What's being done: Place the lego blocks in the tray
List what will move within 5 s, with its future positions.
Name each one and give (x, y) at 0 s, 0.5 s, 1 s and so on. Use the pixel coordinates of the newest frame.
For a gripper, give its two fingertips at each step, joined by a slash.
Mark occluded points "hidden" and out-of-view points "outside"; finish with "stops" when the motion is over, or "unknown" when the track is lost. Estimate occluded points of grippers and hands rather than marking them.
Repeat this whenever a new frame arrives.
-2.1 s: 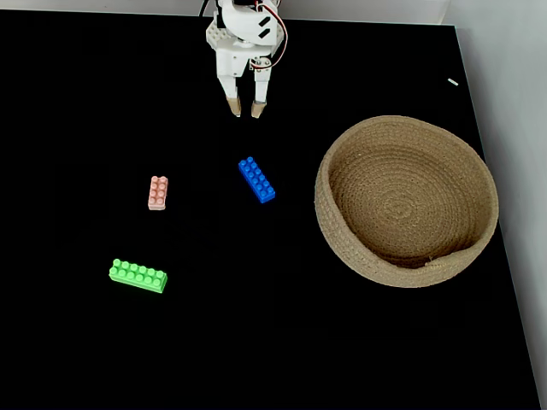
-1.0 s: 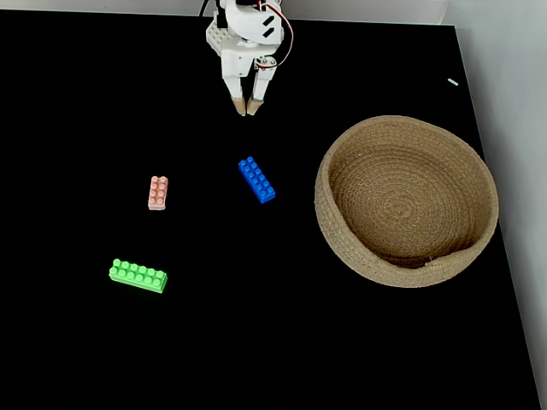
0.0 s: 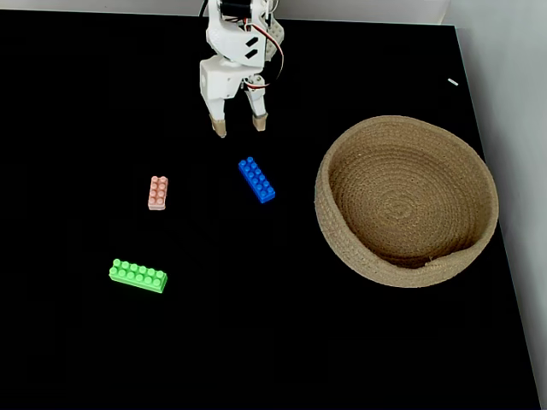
blue lego block: (256, 179) (256, 179) (256, 179) (267, 185) (281, 193) (316, 208) (409, 245) (413, 251) stops
white robot gripper: (223, 136)/(261, 130) (225, 152)/(264, 143) (221, 166)/(262, 158) (238, 180)/(276, 173) (261, 194)/(293, 189) (297, 202)/(331, 194) (334, 183)/(391, 162) (183, 165)/(246, 166) (119, 169)/(174, 173) (126, 179)/(170, 183) (133, 189)/(166, 194)

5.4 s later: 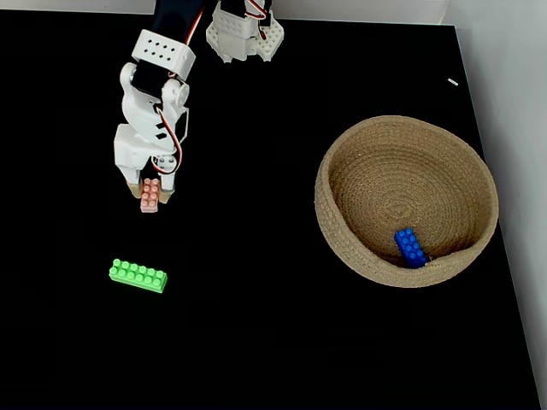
pink lego block: (150, 196) (255, 194) (360, 193) (415, 208) stops
white robot gripper: (138, 197)/(162, 202) (244, 190)/(275, 186) (350, 183)/(388, 170) (310, 185)/(367, 172) (161, 212)/(180, 236) (132, 231)/(137, 262) (128, 242)/(140, 277) (117, 250)/(132, 283) (102, 264)/(133, 291) (92, 277)/(138, 298) (95, 275)/(159, 292)

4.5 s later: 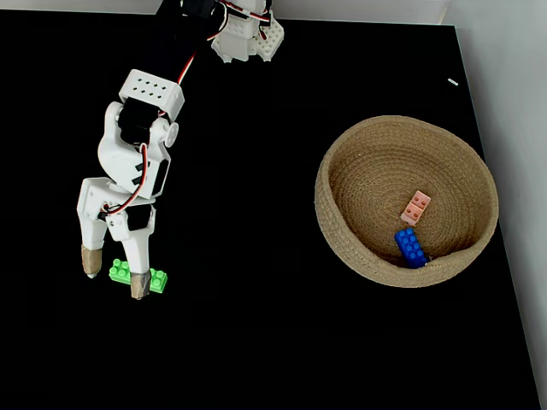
green lego block: (138, 276) (138, 276) (138, 276) (138, 276) (138, 276) (134, 276) (132, 276) (209, 257) (407, 178) (391, 189) (391, 189)
white robot gripper: (92, 277)/(138, 298) (95, 275)/(159, 292) (86, 270)/(155, 285) (96, 274)/(162, 289) (105, 278)/(169, 291) (105, 278)/(166, 291) (104, 277)/(164, 292) (177, 265)/(246, 266) (386, 200)/(437, 165) (375, 196)/(430, 152) (283, 175)/(323, 160)

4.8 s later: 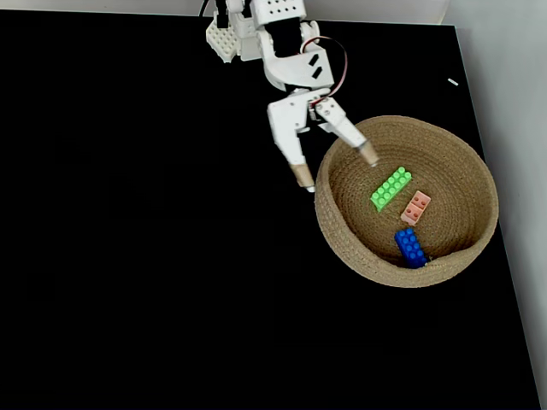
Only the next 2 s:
white robot gripper: (311, 190)/(373, 165) (240, 154)/(247, 153) (242, 135)/(250, 134) (244, 115)/(254, 115) (244, 115)/(254, 115)

